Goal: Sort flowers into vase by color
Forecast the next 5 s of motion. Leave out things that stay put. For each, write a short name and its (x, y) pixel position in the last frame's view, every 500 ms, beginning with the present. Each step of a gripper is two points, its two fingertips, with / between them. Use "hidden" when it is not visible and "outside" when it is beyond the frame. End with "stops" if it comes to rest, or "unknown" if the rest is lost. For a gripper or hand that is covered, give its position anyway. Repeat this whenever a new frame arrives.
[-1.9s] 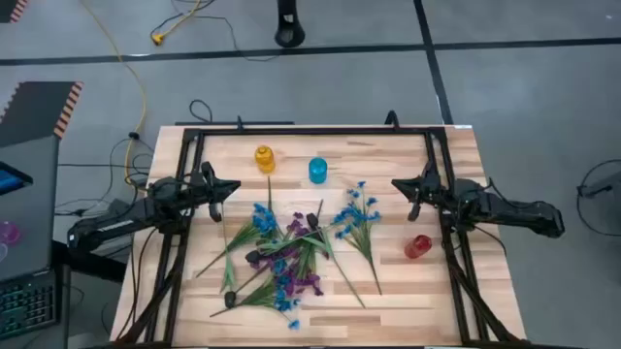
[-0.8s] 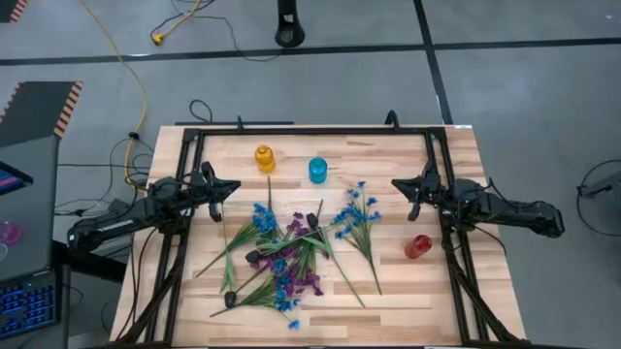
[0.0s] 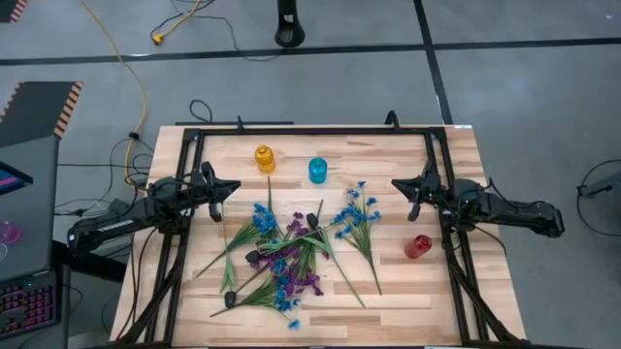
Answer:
robot's right gripper: (391, 182)/(392, 181) (392, 182)/(392, 180) (390, 184)/(394, 175) (396, 182)/(400, 167) (382, 194)/(390, 180) (364, 217)/(378, 206) (362, 242)/(377, 231) (361, 249)/(375, 238) (360, 254)/(373, 242) (363, 251)/(370, 245) (372, 241)/(373, 240)

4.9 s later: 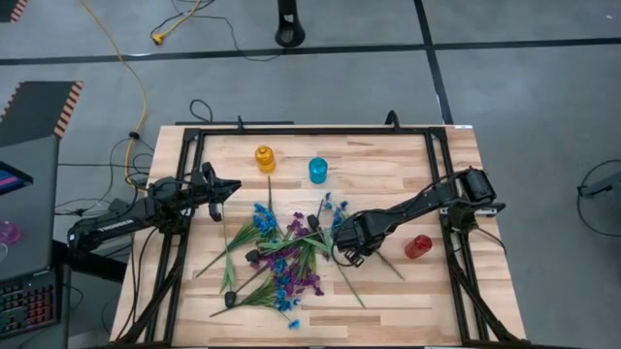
blue flower bunch: (349, 231) (363, 202) (376, 177) (394, 181) (408, 186) (411, 193) (415, 200) (419, 206) (423, 210) stops
robot's right gripper: (369, 245)/(370, 244) (378, 224)/(379, 223) (383, 197)/(384, 196) (399, 199)/(400, 197) (411, 209)/(411, 207) (414, 218)/(415, 216) (415, 218)/(415, 216) (412, 227)/(412, 224) (418, 233)/(419, 231) (416, 228)/(416, 226) (417, 228)/(418, 225)

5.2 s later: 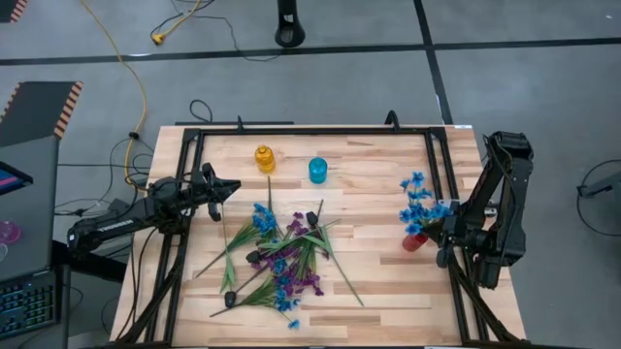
robot's right gripper: (417, 228)/(418, 225) (419, 233)/(424, 223) (433, 245)/(441, 232) (448, 260)/(456, 247) (450, 262)/(454, 249) (433, 204)/(434, 186) (436, 153)/(443, 136) (414, 147)/(425, 131) (381, 141)/(389, 126) (378, 138)/(384, 125) (374, 152)/(379, 141)

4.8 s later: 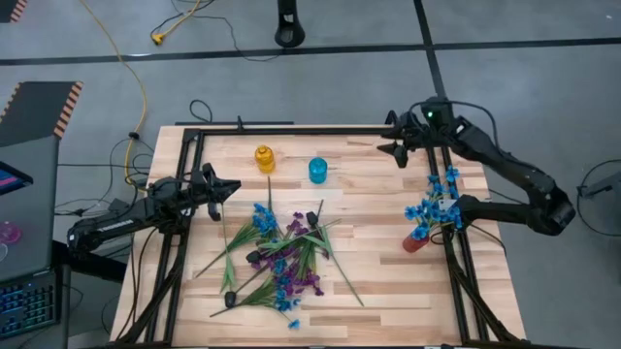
robot's left gripper: (241, 184)/(241, 186) (239, 182)/(239, 183) (237, 181)/(237, 182) (239, 179)/(239, 185) (242, 193)/(241, 206) (246, 231)/(241, 242) (240, 257)/(232, 268) (236, 261)/(228, 271) (236, 262)/(228, 272) (234, 254)/(227, 265) (235, 253)/(227, 262)
robot's right gripper: (376, 147)/(381, 136) (376, 161)/(380, 151) stops

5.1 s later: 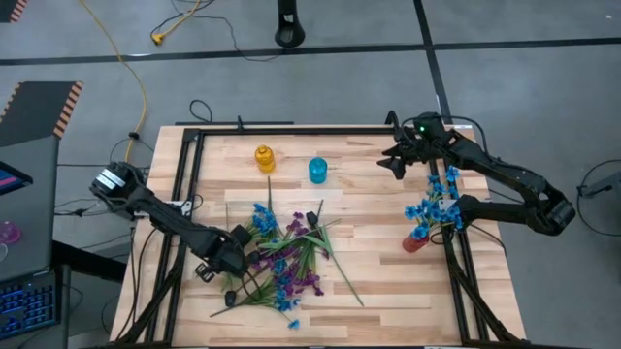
black tulip: (229, 263) (229, 262) (238, 246) (246, 231) (255, 210) (261, 169) (264, 134) (258, 125) (259, 125) (259, 126) (256, 133)
robot's left gripper: (235, 253)/(226, 262) (232, 256)/(229, 259) (232, 258)/(231, 259) (233, 258)/(233, 258) (254, 204)/(254, 204) (267, 163)/(267, 163) (267, 131)/(267, 131) (261, 125)/(261, 125) (262, 127)/(262, 127) (262, 131)/(262, 131) (259, 133)/(261, 135)

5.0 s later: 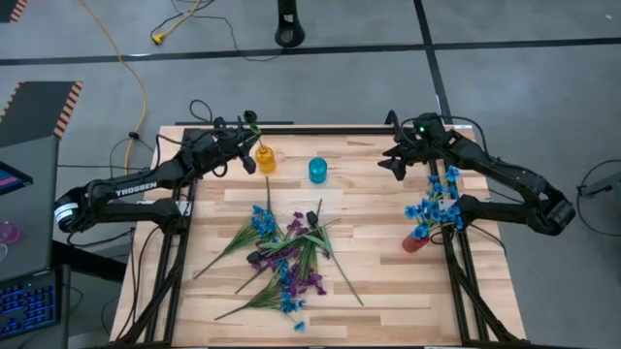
black tulip: (256, 133) (251, 140) (250, 143) stops
blue flower bunch: (244, 238) (244, 238) (244, 238) (244, 238) (244, 238) (244, 238) (243, 237) (243, 237) (245, 229) (247, 222) (248, 217)
robot's left gripper: (259, 133)/(261, 135) (251, 137)/(257, 145) (241, 150)/(248, 160) (226, 177)/(232, 188) (225, 201)/(231, 212) (231, 228)/(235, 239) (236, 237)/(240, 249) (238, 239)/(242, 250) (240, 243)/(241, 244) (242, 239)/(242, 240) (254, 214)/(254, 214)
robot's right gripper: (377, 163)/(382, 154) (377, 163)/(382, 154) (377, 163)/(383, 154) (378, 163)/(383, 154) (378, 163)/(383, 154) (378, 163)/(383, 154) (378, 163)/(383, 154) (378, 163)/(383, 154) (377, 162)/(383, 153) (378, 147)/(384, 136) (388, 138)/(393, 126)

